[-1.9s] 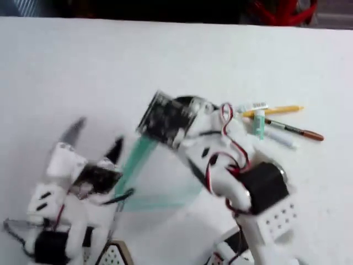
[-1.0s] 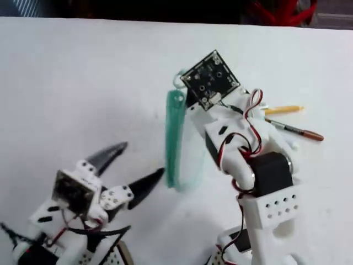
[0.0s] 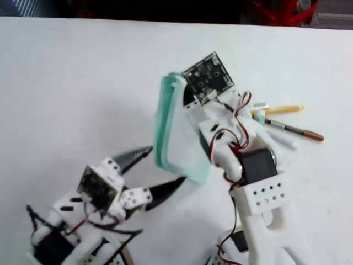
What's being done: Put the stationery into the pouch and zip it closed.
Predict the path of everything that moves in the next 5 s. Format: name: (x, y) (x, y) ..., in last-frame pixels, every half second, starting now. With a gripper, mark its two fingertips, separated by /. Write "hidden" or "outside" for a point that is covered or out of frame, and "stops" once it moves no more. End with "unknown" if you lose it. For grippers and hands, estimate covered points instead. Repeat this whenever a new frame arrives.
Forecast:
clear pouch with teal trim: (181, 130) (176, 130) (156, 123) (150, 119) (139, 119) (138, 120) (138, 121) (142, 123) (148, 126) stops
teal wrist strap with ring: (196, 113) (199, 113) (198, 114) (193, 115) (187, 116) (175, 122) (162, 138) (157, 148) (153, 157) (160, 160) (190, 130)
left gripper: (153, 147)/(186, 177) (149, 134)/(168, 142) (131, 124)/(144, 125) (132, 122)/(155, 129) (130, 125)/(138, 124) (130, 124)/(138, 123) (131, 125)/(138, 124) (135, 129)/(142, 128) (139, 133)/(147, 134) (141, 135)/(149, 136) (141, 135)/(149, 136)
right gripper: (186, 84)/(192, 81) (191, 89)/(197, 86) (189, 92)/(195, 89) (182, 93)/(188, 90) (174, 94)/(180, 90) (160, 100)/(166, 96) (144, 112)/(150, 109) (140, 124)/(145, 120) (138, 136)/(144, 131) (143, 137)/(148, 132) (175, 103)/(181, 99)

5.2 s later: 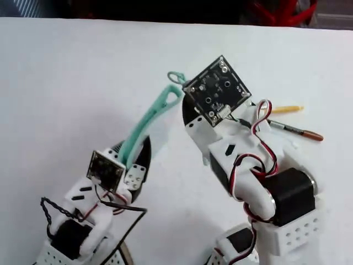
clear pouch with teal trim: (150, 127) (150, 127) (150, 127) (150, 127) (150, 127) (151, 127) (152, 128) (152, 128) (153, 128) (162, 129) (163, 131)
teal wrist strap with ring: (197, 119) (197, 121) (197, 123) (222, 138) (231, 153) (234, 158) stops
left gripper: (141, 135)/(149, 136) (141, 135)/(149, 136) (141, 135)/(149, 136) (141, 135)/(149, 136) (141, 135)/(149, 136) (142, 135)/(150, 136) (143, 135)/(151, 136) (143, 136)/(152, 137) (143, 136)/(152, 137) (148, 140)/(166, 147) (150, 140)/(168, 149)
right gripper: (186, 93)/(192, 89) (186, 96)/(192, 92) (185, 98)/(191, 94) (212, 112)/(219, 109) (218, 135)/(225, 133) (217, 125)/(231, 119) (207, 111)/(225, 104) (188, 105)/(205, 98) (168, 99)/(185, 93) (175, 106)/(184, 101) (173, 113)/(178, 109)

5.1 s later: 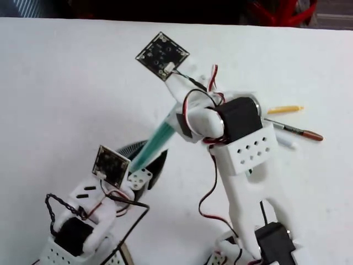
clear pouch with teal trim: (163, 131) (158, 131) (159, 132) (159, 132) (157, 132) (156, 132) (154, 131) (151, 128) (146, 122) (142, 117) (142, 117)
left gripper: (150, 140)/(168, 149) (150, 141)/(167, 149) (150, 140)/(165, 149) (150, 140)/(164, 148) (148, 140)/(159, 147) (146, 142)/(154, 145) (143, 141)/(151, 144) (140, 141)/(147, 142) (136, 135)/(143, 136) (133, 129)/(140, 129) (133, 129)/(141, 129)
right gripper: (172, 115)/(177, 111) (156, 128)/(161, 124) (155, 130)/(160, 126) (154, 133)/(159, 128) (151, 137)/(156, 133) (145, 146)/(150, 142) (140, 151)/(145, 145) (190, 103)/(205, 91) (238, 104)/(256, 97) (269, 117)/(289, 117) (255, 119)/(275, 120)

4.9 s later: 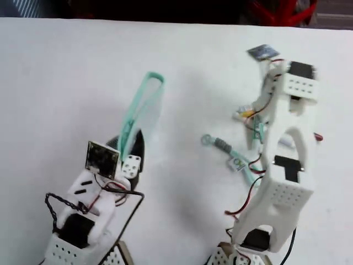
clear pouch with teal trim: (142, 117) (142, 117) (142, 117) (143, 117) (157, 124) (172, 133) (180, 141) (185, 150) (187, 154) (187, 154) (179, 144)
green and white glue stick: (259, 130) hidden hidden hidden (223, 101) (217, 115) (231, 126) (253, 141) (257, 148) (254, 146) (197, 102)
left gripper: (133, 129)/(141, 129) (133, 129)/(141, 129) (133, 129)/(141, 129) (134, 129)/(142, 130) (146, 134)/(155, 137) (157, 139)/(170, 148) (162, 146)/(177, 162) (167, 151)/(180, 172) (168, 152)/(181, 174) (169, 151)/(181, 174) (161, 145)/(175, 158)
right gripper: (255, 117)/(276, 119) (254, 126)/(270, 127) (254, 133)/(265, 134) (263, 123)/(275, 124) (240, 116)/(252, 112) (220, 127)/(232, 117) (237, 139)/(247, 126) (259, 152)/(269, 140) (264, 159)/(275, 146) (262, 157)/(272, 144) (192, 123)/(207, 110)

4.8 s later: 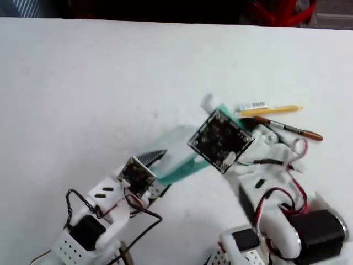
clear pouch with teal trim: (185, 152) (176, 138) (173, 131) (172, 130) (174, 127) (172, 117) (148, 105) (106, 97) (65, 90) (67, 91) (69, 91)
green and white glue stick: (226, 116) (194, 92) (189, 75) (176, 81) (163, 92) (157, 88) (157, 88) hidden hidden hidden hidden
left gripper: (167, 150)/(179, 169) (159, 144)/(174, 154) (158, 142)/(172, 150) (158, 142)/(172, 150) (156, 140)/(169, 148) (149, 137)/(159, 141) (131, 133)/(140, 133) (97, 125)/(105, 124) (63, 117)/(71, 114) (65, 117)/(73, 115) (66, 118)/(74, 115)
right gripper: (228, 130)/(240, 119) (189, 111)/(204, 101) (183, 91)/(199, 84) (181, 85)/(202, 78) (202, 89)/(234, 81) (239, 92)/(275, 93) (228, 97)/(259, 102) (183, 104)/(209, 102) (137, 110)/(160, 102) (136, 105)/(158, 95) (136, 100)/(158, 90)

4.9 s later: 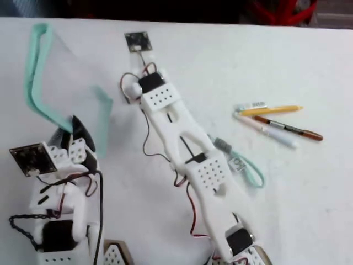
clear pouch with teal trim: (68, 91) (72, 92) (76, 92) (84, 87) (94, 87) (94, 87) (94, 87) (94, 87) (94, 87) (112, 83) (148, 93)
green and white glue stick: hidden hidden hidden hidden hidden hidden hidden (188, 86) (186, 88) (186, 89) (200, 87)
left gripper: (66, 118)/(74, 115) (68, 118)/(77, 115) (71, 118)/(79, 115) (79, 116)/(88, 114) (87, 116)/(95, 114) (87, 116)/(95, 114) (87, 116)/(95, 114) (87, 116)/(95, 114) (87, 116)/(95, 114) (102, 114)/(111, 112) (131, 122)/(139, 122)
right gripper: (135, 100)/(157, 90) (143, 98)/(165, 89) (152, 97)/(173, 88) (138, 101)/(158, 88) (137, 101)/(157, 89) (152, 95)/(172, 83) (168, 89)/(187, 77) (183, 83)/(202, 71) (181, 91)/(197, 82) (180, 94)/(193, 86) (195, 92)/(206, 86)

